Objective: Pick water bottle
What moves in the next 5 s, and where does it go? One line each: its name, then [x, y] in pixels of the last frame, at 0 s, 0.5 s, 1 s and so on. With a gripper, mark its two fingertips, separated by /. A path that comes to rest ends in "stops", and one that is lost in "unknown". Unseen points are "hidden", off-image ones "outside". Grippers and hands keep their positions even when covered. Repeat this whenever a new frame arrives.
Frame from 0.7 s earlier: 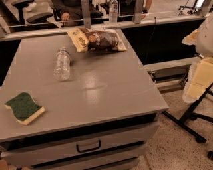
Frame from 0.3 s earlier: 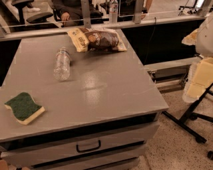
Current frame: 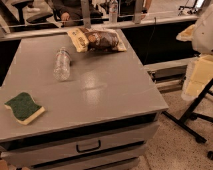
robot gripper: [177, 38]/[187, 99] [145, 25]/[172, 88] [124, 19]/[159, 79] [106, 17]/[147, 70] [89, 14]/[135, 62] [73, 17]/[120, 53] [62, 28]/[110, 55] [52, 41]/[102, 60] [42, 56]/[93, 64] [31, 60]/[83, 63] [31, 59]/[81, 61]

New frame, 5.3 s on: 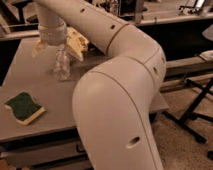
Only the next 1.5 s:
clear plastic water bottle: [62, 64] [62, 64] [61, 63] [58, 60]
robot gripper: [33, 56]/[82, 60] [37, 60]/[80, 63] [41, 62]/[75, 64] [46, 62]/[68, 64]

